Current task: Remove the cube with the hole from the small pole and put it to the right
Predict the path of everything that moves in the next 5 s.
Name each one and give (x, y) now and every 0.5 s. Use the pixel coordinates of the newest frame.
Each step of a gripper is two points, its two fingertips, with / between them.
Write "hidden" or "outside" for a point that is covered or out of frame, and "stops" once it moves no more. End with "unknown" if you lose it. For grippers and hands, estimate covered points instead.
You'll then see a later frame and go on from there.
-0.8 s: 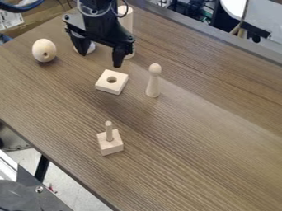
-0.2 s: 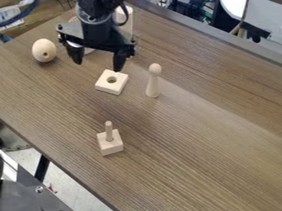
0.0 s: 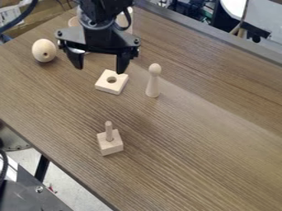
wooden cube with hole: (110, 142) (110, 142) (110, 142) (110, 142) (110, 142) (110, 143) (109, 143) (105, 142) (103, 137) (104, 124) (104, 113)
small wooden pole: (109, 135) (109, 135) (109, 135) (109, 135) (109, 135) (108, 135) (108, 135) (104, 135) (103, 133) (104, 129) (104, 128)
black robot gripper: (80, 69)/(119, 74) (87, 96)/(127, 96) (86, 121)/(127, 118) (89, 128)/(129, 125) (89, 134)/(129, 131) (84, 145)/(125, 140) (84, 147)/(124, 143) (87, 148)/(120, 144) (90, 142)/(117, 139) (90, 129)/(118, 127) (89, 119)/(118, 117)

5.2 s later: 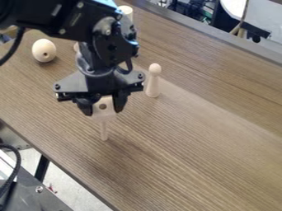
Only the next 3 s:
wooden cube with hole: (104, 109) (111, 98) (136, 93) (146, 114) (149, 129) (149, 137) (149, 138)
black robot gripper: (89, 115)/(118, 112) (97, 103)/(126, 101) (121, 96)/(150, 97) (132, 117)/(160, 119) (136, 131)/(162, 134) (133, 129)/(166, 133) (129, 121)/(168, 126)

